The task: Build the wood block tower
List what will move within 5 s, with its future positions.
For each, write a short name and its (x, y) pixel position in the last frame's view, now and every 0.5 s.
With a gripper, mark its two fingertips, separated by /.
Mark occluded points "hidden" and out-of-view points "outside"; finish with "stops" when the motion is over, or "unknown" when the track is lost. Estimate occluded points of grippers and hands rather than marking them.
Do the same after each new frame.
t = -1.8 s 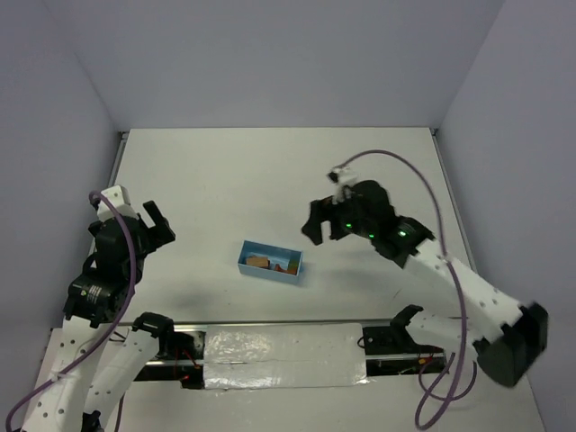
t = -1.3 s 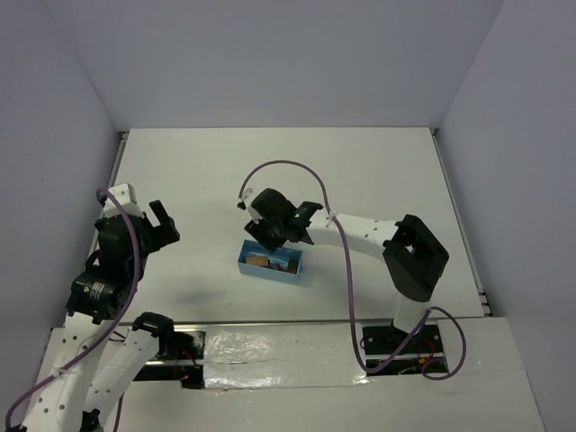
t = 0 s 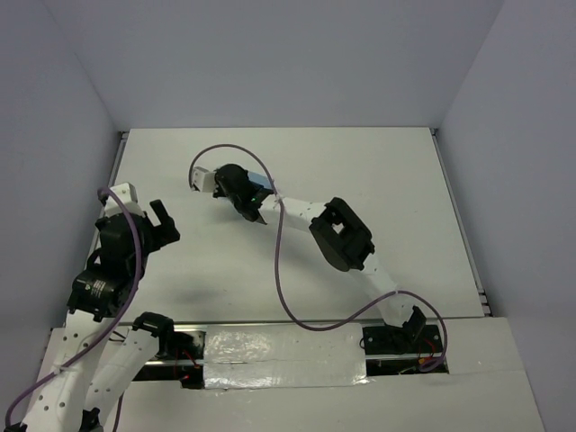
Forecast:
blue plastic box: (247, 186) (239, 194) (239, 193) (238, 194) (236, 195) (234, 196) hidden (249, 182) (287, 168) (333, 160) (342, 176)
tan rectangular block: hidden hidden (232, 196) (232, 197) (231, 197) hidden (221, 212) stops
robot's right gripper: (233, 173)/(233, 172) (215, 205)/(222, 177) (241, 150)/(257, 130) (228, 194)/(243, 176) (227, 196)/(238, 180) (232, 209)/(243, 192) (235, 210)/(245, 189) (241, 203)/(249, 182) (259, 181)/(274, 164) (336, 161)/(348, 167) (345, 169)/(361, 181)

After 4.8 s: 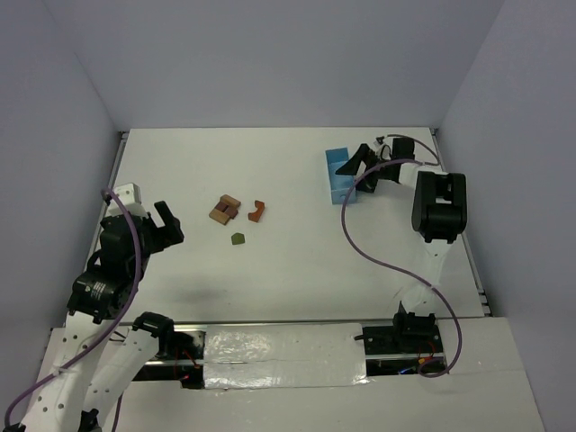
blue plastic box: (341, 175) (343, 176) (349, 174) (379, 167) (414, 160) stops
robot's right gripper: (337, 173)/(349, 185) (335, 154)/(359, 158) (332, 177)/(338, 176) (382, 158)/(382, 158) (398, 159)/(404, 159) (383, 136)/(411, 136) (252, 170)/(276, 159) (209, 216)/(227, 202) (212, 219)/(225, 207) (214, 224)/(224, 213) (214, 228)/(220, 221)

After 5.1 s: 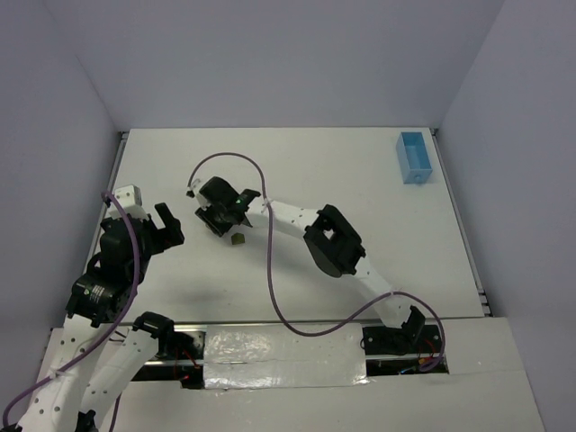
tan rectangular block: hidden (287, 222) (346, 221) (346, 223) (346, 223) hidden (346, 223) (346, 223) (346, 223) (346, 223) hidden
robot's right gripper: (214, 231)/(220, 224) (292, 184)/(302, 180) (341, 224)/(350, 223) (333, 224)/(354, 222) (243, 192)/(268, 187) (218, 205)/(239, 202) (228, 208)/(244, 205) (229, 212)/(244, 211) (232, 215)/(242, 213) (238, 226)/(247, 222) (302, 202)/(312, 199)

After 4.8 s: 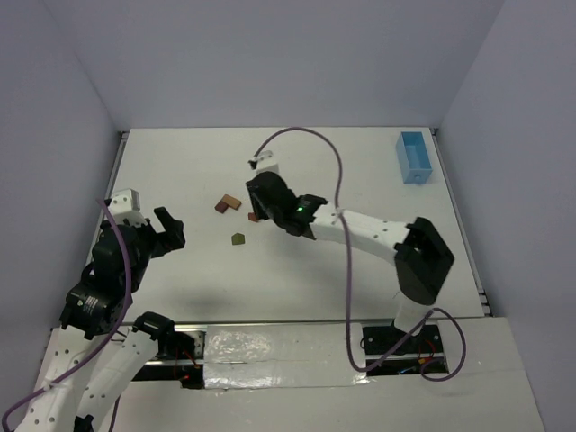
robot's right gripper: (257, 203)/(267, 200) (330, 213)/(340, 211) (336, 213)/(346, 211) (341, 217)/(350, 215) stops

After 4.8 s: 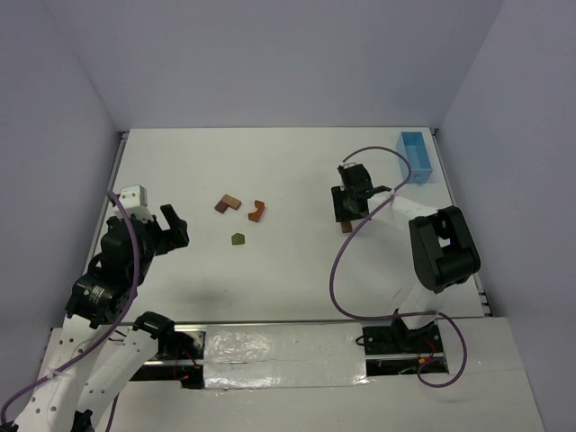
dark red cube: (221, 207) (221, 207) hidden hidden (221, 207) (221, 207) (221, 207) (232, 204) (248, 215) (257, 223) (257, 224)
robot's left gripper: (151, 228)/(185, 222) (152, 228)/(185, 222) (155, 228)/(189, 222) (199, 210)/(227, 209) (206, 203)/(226, 206) (210, 206)/(226, 208) (215, 206)/(225, 208) (222, 204)/(232, 205) (256, 216)/(260, 218) (255, 221)/(255, 224) (255, 223)/(255, 226)
robot's right gripper: (339, 217)/(353, 215) (328, 209)/(353, 204) (297, 192)/(326, 187) (301, 207)/(330, 199) (301, 221)/(327, 209) (300, 221)/(326, 208) (301, 223)/(326, 210) (302, 228)/(325, 213) (282, 224)/(291, 215) (264, 232)/(265, 225) (261, 220)/(262, 212)

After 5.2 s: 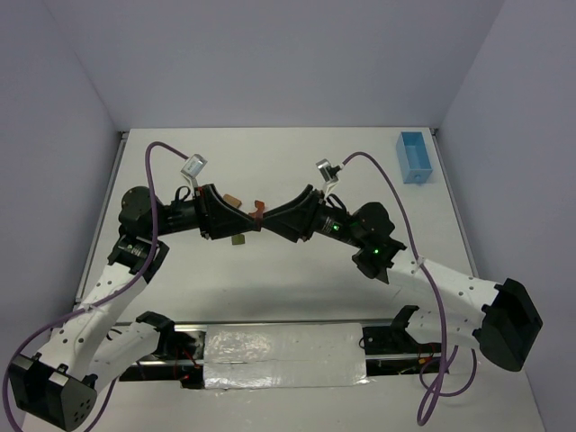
dark red cube: (257, 224) (257, 224) (257, 223) (294, 212) hidden (350, 231) (348, 229) stops
robot's left gripper: (255, 223)/(255, 226) (255, 223)/(255, 226) (255, 222)/(255, 228) (218, 209)/(241, 209) (181, 230)/(212, 231) (183, 229)/(214, 230) (184, 229)/(215, 230) (185, 229)/(216, 231) stops
robot's right gripper: (260, 219)/(261, 214) (259, 219)/(259, 215) (259, 220)/(259, 216) (298, 207)/(305, 206) (344, 228)/(353, 227) (346, 228)/(356, 227) (345, 226)/(354, 225) stops

